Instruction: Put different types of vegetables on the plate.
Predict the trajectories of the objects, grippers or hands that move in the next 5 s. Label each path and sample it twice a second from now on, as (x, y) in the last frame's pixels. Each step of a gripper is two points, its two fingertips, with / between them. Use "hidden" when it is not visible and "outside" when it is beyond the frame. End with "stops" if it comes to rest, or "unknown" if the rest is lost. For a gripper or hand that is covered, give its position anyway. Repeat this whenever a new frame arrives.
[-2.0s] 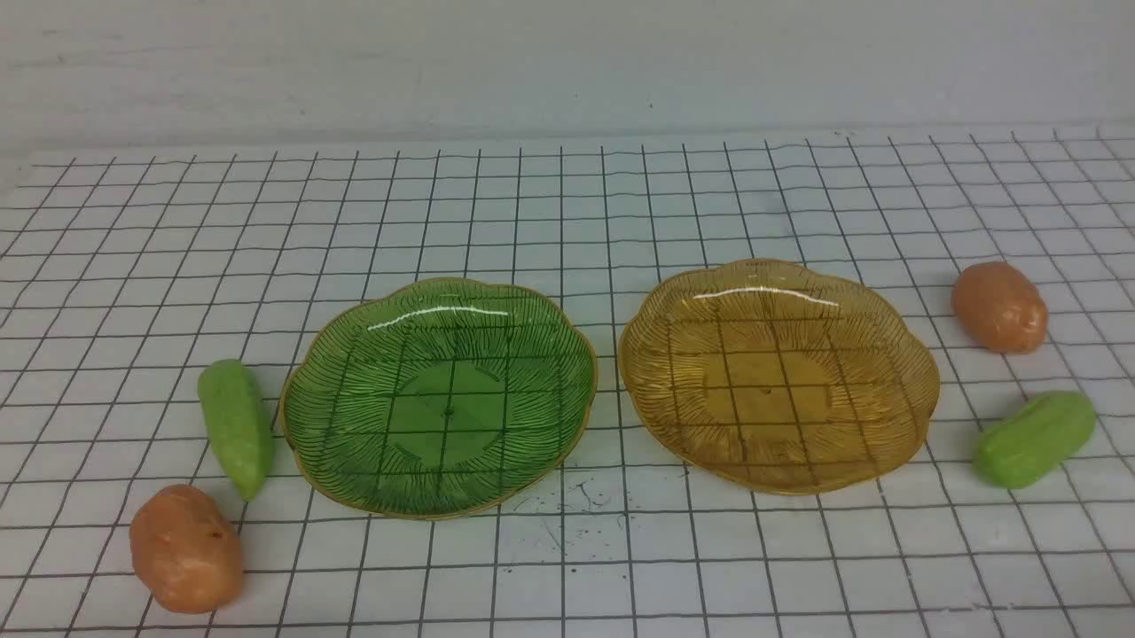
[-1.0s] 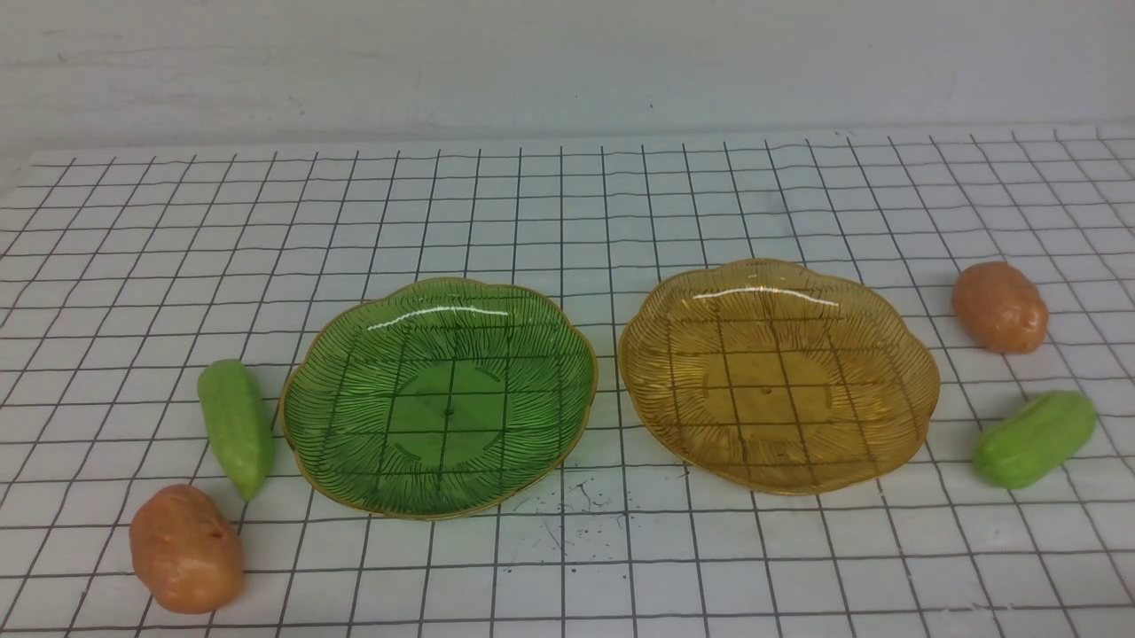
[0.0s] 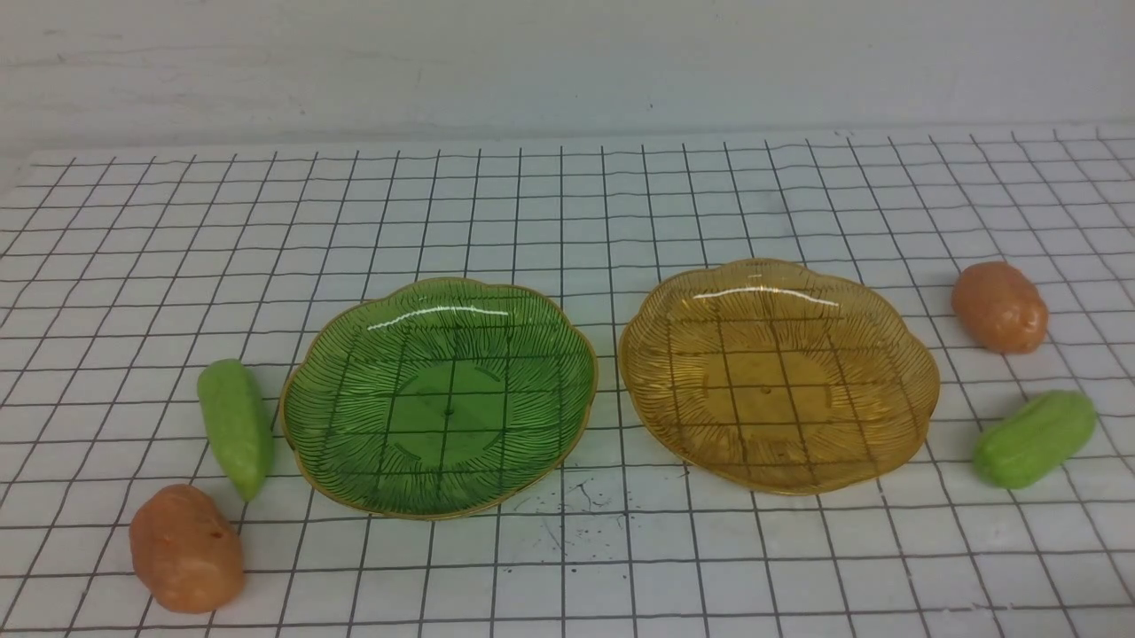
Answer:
brown potato: (186, 549) (186, 549) (186, 549) (186, 549) (186, 549) (186, 550) (183, 555) (296, 481) (410, 408) (440, 409) (452, 389)
robot's left gripper: outside (106, 471)/(106, 471) (60, 515)/(60, 515) (148, 542)/(148, 542) (79, 516)/(79, 515) (112, 512)/(197, 482) (140, 577)/(235, 542) (218, 440)/(297, 415) (410, 373)/(477, 372) (393, 393)/(472, 397) (335, 322)/(371, 332)
robot's right gripper: outside outside outside (1079, 459)/(1079, 459) (1053, 516)/(1053, 516) (1016, 499)/(1016, 498) (1015, 498)/(1016, 498) (1040, 382)/(1040, 382) (1118, 195)/outside (973, 248)/(1054, 264) (964, 296)/(1021, 303)

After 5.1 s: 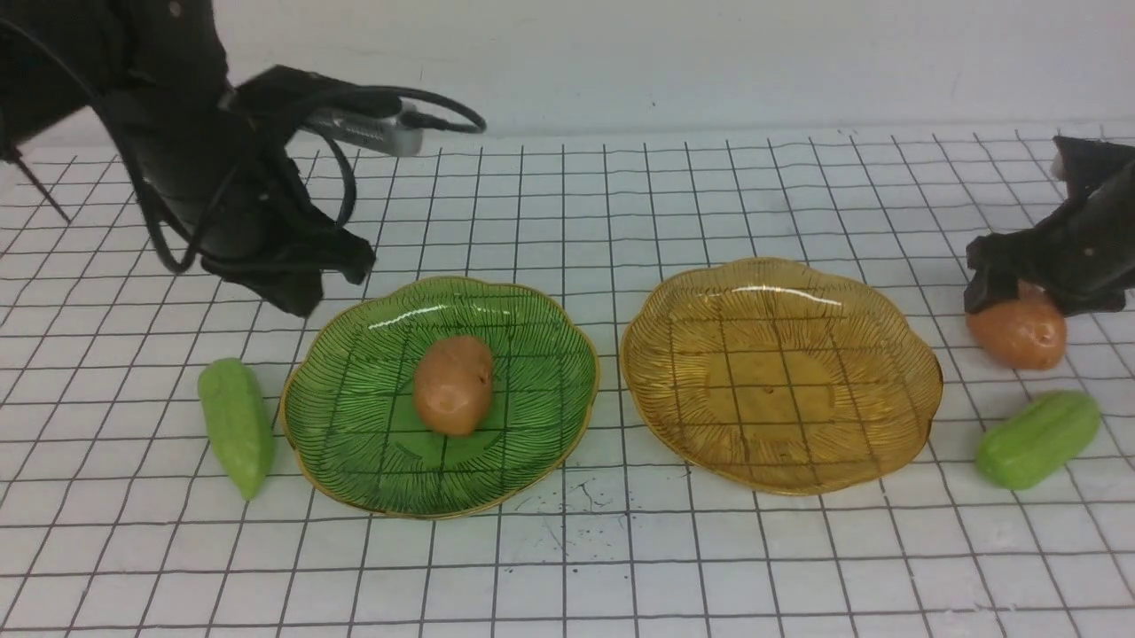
brown potato: (454, 385) (439, 397) stops
brown potato: (1016, 324) (823, 255) (549, 349) (514, 386) (528, 412) stops
green cucumber: (236, 427) (236, 427) (236, 427) (236, 427) (236, 427) (236, 427) (184, 426) (411, 250) (649, 306) (715, 341) (805, 338)
green cucumber: (1036, 440) (1036, 440) (1036, 440) (1036, 440) (1036, 440) (1036, 440) (1036, 440) (1036, 440) (1036, 440) (1036, 440) (1061, 422)
robot's left gripper: (308, 306)/(319, 309) (186, 309)/(186, 309) (204, 360)/(204, 360) (178, 367)/(234, 361) (127, 394)/(223, 383) (174, 401)/(249, 371) (158, 415)/(208, 404) (384, 172)/(431, 171) (690, 272)/(733, 290) (684, 297)/(735, 320) (685, 275)/(726, 293)
robot's right gripper: (971, 304)/(1030, 310) (724, 188)/(778, 200) (509, 323)/(565, 320) (494, 322)/(562, 325) (601, 153)/(672, 159) (797, 132)/(882, 127) (869, 126)/(959, 106) outside (1065, 373)/outside (1037, 405)/(1112, 444) (1042, 416)/(1097, 440)

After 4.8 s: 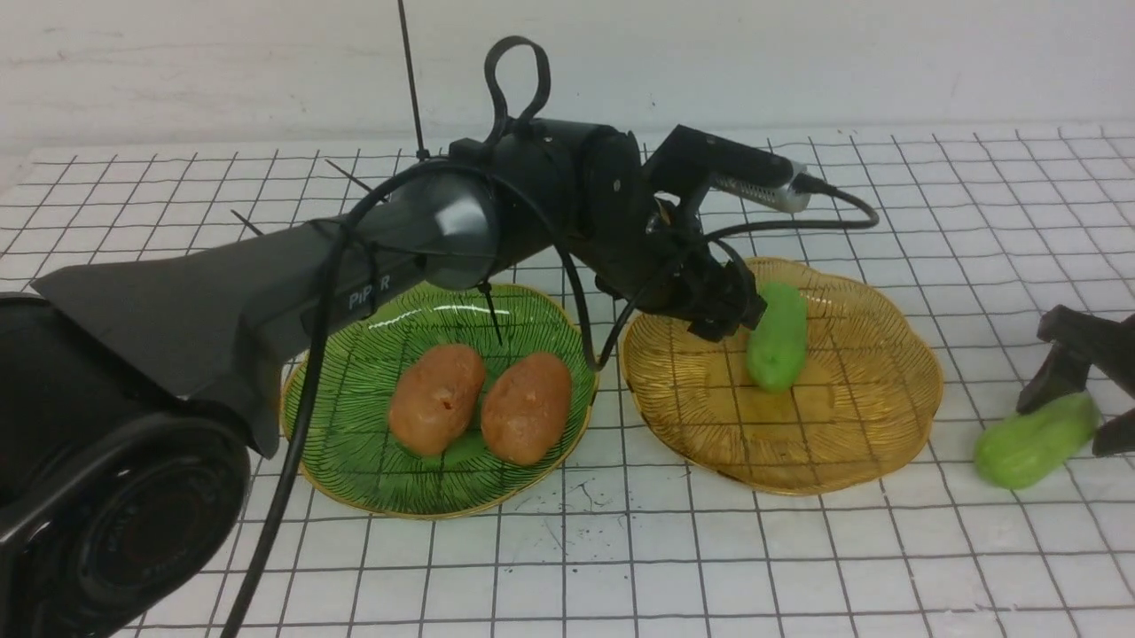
green cucumber: (777, 335) (848, 344) stops
green cucumber: (1036, 440) (1098, 395) (814, 303) (774, 378) (784, 386) stops
robot's left gripper: (679, 297)/(738, 324) (630, 167)/(631, 167) (470, 136)/(470, 136) (311, 270)/(311, 270) (154, 341)/(154, 341) (91, 374)/(91, 374) outside outside outside (42, 587)/(42, 587) outside
robot's right gripper: (1030, 412)/(1096, 447) (1094, 364)/outside (821, 266)/(869, 275) (770, 276)/(830, 281) outside outside outside outside stops

